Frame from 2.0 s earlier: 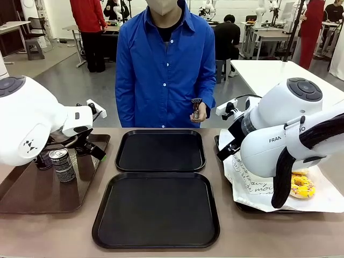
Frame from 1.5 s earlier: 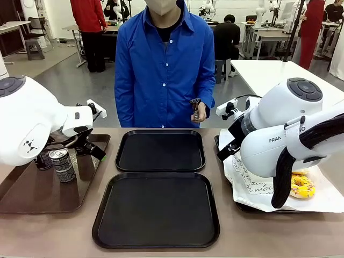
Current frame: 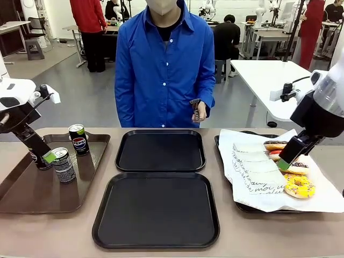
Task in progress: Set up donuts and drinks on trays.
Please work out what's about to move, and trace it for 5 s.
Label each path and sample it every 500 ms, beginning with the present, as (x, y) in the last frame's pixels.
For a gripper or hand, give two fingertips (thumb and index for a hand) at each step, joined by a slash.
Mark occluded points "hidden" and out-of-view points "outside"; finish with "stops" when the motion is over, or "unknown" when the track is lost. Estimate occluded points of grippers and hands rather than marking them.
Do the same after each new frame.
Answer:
chocolate glazed donut: (277, 146) (277, 146) (277, 146) (277, 146) (277, 146) (274, 141) (254, 127) (230, 112) (205, 97) (166, 122) (175, 141)
white paper donut holder: (249, 150) (249, 150) (249, 150) (249, 150) (249, 150) (249, 150) (230, 145) (207, 137) (184, 130) (164, 134) (175, 147)
metal tongs: (196, 109) (197, 110) (220, 110) (265, 113) (294, 120) (296, 116) (272, 111) (242, 105) (212, 100) (189, 112) (199, 105)
hand on the left: outside outside outside outside outside (143, 126)/(138, 130) (152, 124)/(149, 130) (163, 122)/(162, 130) (175, 120)/(176, 131) (154, 122)/(155, 132) (164, 135)/(166, 145)
hand on the right: (199, 113)/(192, 117) (201, 113)/(194, 117) (223, 108)/(223, 117) (268, 103)/(277, 113) (294, 115)/(302, 125) (296, 111)/(304, 119) (274, 107)/(281, 115) (248, 104)/(253, 112) (221, 102)/(225, 110) (197, 109)/(200, 117) (203, 104)/(205, 115)
robot's left gripper: (52, 160)/(39, 147) (54, 150)/(43, 146) (10, 106)/(19, 129) outside outside outside outside outside outside outside (42, 128)/(14, 135)
robot's right gripper: (301, 153)/(281, 166) (298, 156)/(280, 159) (327, 150)/(326, 126) outside outside stops

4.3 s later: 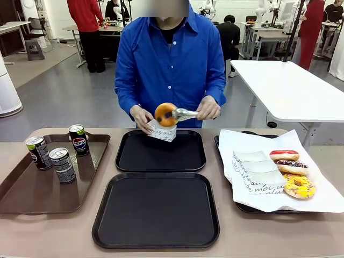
chocolate glazed donut: (167, 114) (166, 133) (189, 153) stops
white paper donut holder: (162, 131) (167, 140) (188, 157) stops
metal tongs: (188, 114) (191, 108) (210, 102) (203, 99) (197, 97) (195, 96) (201, 99) (230, 107) (271, 118) (303, 130) (304, 122)
hand on the left: (153, 118)/(153, 130) (156, 127)/(157, 137) (175, 148)/(180, 157) outside outside outside outside outside outside outside outside
hand on the right: (197, 110)/(199, 118) (198, 106)/(201, 117) (210, 101)/(211, 112) (201, 99)/(199, 110) (191, 98)/(188, 109) (190, 98)/(186, 109) (196, 101)/(193, 111) (229, 104)/(230, 115) (274, 110)/(281, 122) (302, 125)/(310, 136) (304, 120)/(309, 130)
robot's left gripper: outside (26, 110)/(3, 125) (56, 143)/(27, 146) (64, 147)/(36, 149) (63, 147)/(35, 149) (71, 152)/(45, 150) (71, 154)/(46, 151) (71, 160)/(45, 158) (74, 162)/(49, 161) (71, 162)/(56, 162) (66, 165)/(57, 164)

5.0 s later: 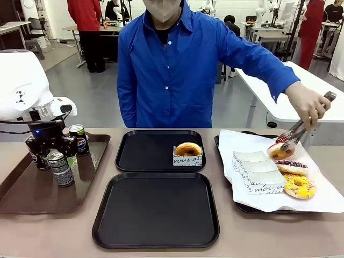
silver soda can: (61, 168) (41, 155) (31, 152) (34, 152) (70, 144) (102, 144) (65, 154) (45, 154) (64, 146) (100, 139) (123, 138)
red glazed donut: (281, 151) (274, 141) (256, 124) (251, 111) (250, 103) (210, 99) (166, 102) (154, 111) (160, 120) (183, 131) (186, 137)
white paper donut holder: (251, 161) (251, 161) (251, 161) (251, 161) (242, 154) (181, 134) (149, 123) (153, 124) (162, 128) (185, 137) (188, 141)
metal tongs: (304, 122) (293, 117) (254, 119) (242, 113) (240, 108) (215, 102) (185, 104) (185, 106) (203, 105) (214, 101) (210, 100)
hand on the left: outside outside (156, 115)/(157, 121) (219, 136)/(217, 141) (231, 141)/(231, 152) (173, 123)/(171, 134) (141, 112)/(140, 122) (142, 113)/(145, 123) (149, 118)/(153, 129) (171, 129)/(175, 137) (169, 132)/(168, 140)
hand on the right: (304, 120)/(309, 130) (291, 112)/(298, 120) (250, 115)/(250, 123) (234, 111)/(232, 119) (231, 106)/(230, 115) (217, 102)/(215, 112) (190, 105)/(188, 111) (186, 107)/(184, 113) (200, 105)/(198, 114) (210, 102)/(207, 111) (205, 101)/(203, 110)
robot's left gripper: (66, 165)/(57, 164) (54, 150)/(35, 148) (39, 146)/(18, 145) (44, 148)/(23, 146) (82, 139)/(64, 137) (121, 140)/(106, 136) (73, 147)/(55, 142) (48, 157)/(30, 152) (63, 150)/(46, 145) (109, 135)/(94, 133) (132, 134)/(118, 133)

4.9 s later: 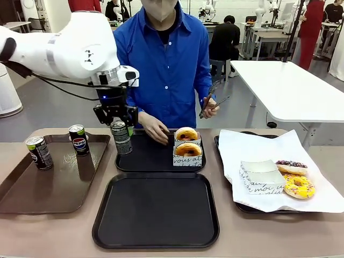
silver soda can: (122, 138) (125, 137) (127, 142) (128, 146) stops
chocolate donut with sprinkles: (292, 167) (292, 167) (292, 167) (292, 167) (292, 167) (292, 167) (293, 168) (291, 165) (286, 161) (283, 158) (274, 137)
metal tongs: (212, 100) (202, 99) (204, 100) (207, 101) (254, 114) (309, 135) (322, 144) (315, 142) (301, 132) (294, 129) (283, 121)
hand on the right: (207, 101)/(205, 110) (198, 101)/(195, 111) (200, 102)/(198, 112) (203, 102)/(200, 113) (252, 109)/(263, 118) (309, 127)/(319, 136) (325, 135)/(332, 147) (318, 136)/(324, 149) (302, 126)/(310, 136) (295, 121)/(304, 131) (283, 113)/(295, 119)
robot's left gripper: (130, 134)/(116, 133) (134, 135)/(120, 134) (136, 144)/(123, 142) (140, 142)/(121, 139) (131, 138)/(107, 134) (124, 142)/(99, 138) (126, 141)/(102, 137) (97, 109)/(71, 109) (43, 107)/(15, 112) (33, 115)/(4, 120) (31, 115)/(2, 120)

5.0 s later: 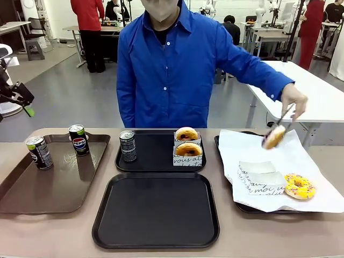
black and green Pepsi can: (39, 153) (39, 153) (39, 153) (39, 153) (39, 153) (39, 153) (39, 153) (34, 149) (15, 133) (14, 137) (25, 141)
chocolate donut with sprinkles: (274, 137) (250, 116) (246, 106) (246, 99) (249, 98) (234, 97) (187, 92) (156, 102) (162, 104) (177, 141) (186, 188)
white paper donut holder: (257, 172) (257, 172) (257, 172) (257, 172) (250, 164) (209, 129) (153, 117) (156, 113) (161, 113) (176, 154) (185, 198)
metal tongs: (283, 121) (240, 117) (236, 111) (235, 107) (236, 106) (226, 106) (199, 100) (183, 99) (201, 87) (216, 90) (219, 92)
hand on the left: outside (137, 127)/(131, 132) (186, 131)/(182, 137) (226, 146)/(222, 153) (240, 162)/(236, 170) (200, 120)/(200, 131) (144, 107)/(145, 117) (144, 103)/(146, 113) (148, 104)/(149, 114) (160, 136)/(159, 151) (167, 163)/(165, 179)
hand on the right: (283, 113)/(295, 119) (234, 113)/(231, 122) (228, 109)/(225, 118) (225, 106)/(223, 115) (226, 105)/(224, 114) (221, 106)/(218, 115) (202, 101)/(199, 109) (189, 100)/(186, 106) (203, 94)/(199, 102) (212, 94)/(210, 103) (214, 94)/(212, 104)
robot's left gripper: (31, 115)/(2, 120) (35, 128)/(7, 129) (44, 133)/(17, 133) (46, 141)/(20, 141) (49, 145)/(23, 145) (45, 149)/(31, 149) (44, 150)/(32, 150) (44, 145)/(28, 146) (18, 125)/outside (19, 131)/outside (22, 132)/(3, 131)

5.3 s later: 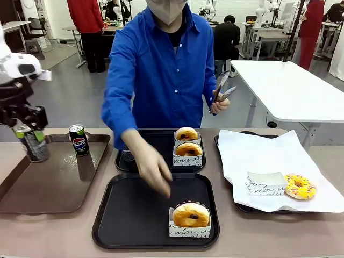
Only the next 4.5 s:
black and green Pepsi can: (32, 144) (55, 156) (69, 167) (95, 170) (121, 175) (136, 187) (130, 190) (131, 188) (132, 185) (133, 184)
white paper donut holder: (266, 184) (266, 184) (266, 184) (266, 184) (266, 184) (266, 184) (257, 178) (213, 152) (169, 125) (143, 108)
metal tongs: (220, 92) (206, 92) (190, 90) (196, 91) (204, 92) (222, 92) (231, 96) (249, 118) (267, 140) (281, 158)
hand on the left: (171, 178)/(169, 195) outside outside outside (154, 117)/(151, 122) (228, 139)/(225, 146) (250, 177)/(244, 185) (208, 147)/(202, 156) (166, 117)/(161, 127) (142, 99)/(137, 109)
hand on the right: (216, 94)/(214, 104) (202, 95)/(199, 105) (187, 94)/(183, 104) (192, 94)/(188, 105) (200, 95)/(197, 105) (216, 94)/(214, 104) (223, 97)/(220, 107) (243, 116)/(236, 124) (263, 134)/(253, 140) (277, 152)/(265, 155)
robot's left gripper: (41, 139)/(23, 136) (73, 158)/(58, 151) (76, 166)/(62, 157) (81, 167)/(68, 158) (129, 173)/(117, 164) (143, 186)/(132, 177) (135, 190)/(125, 181) (137, 190)/(126, 180) (140, 186)/(131, 176) (138, 186)/(129, 176)

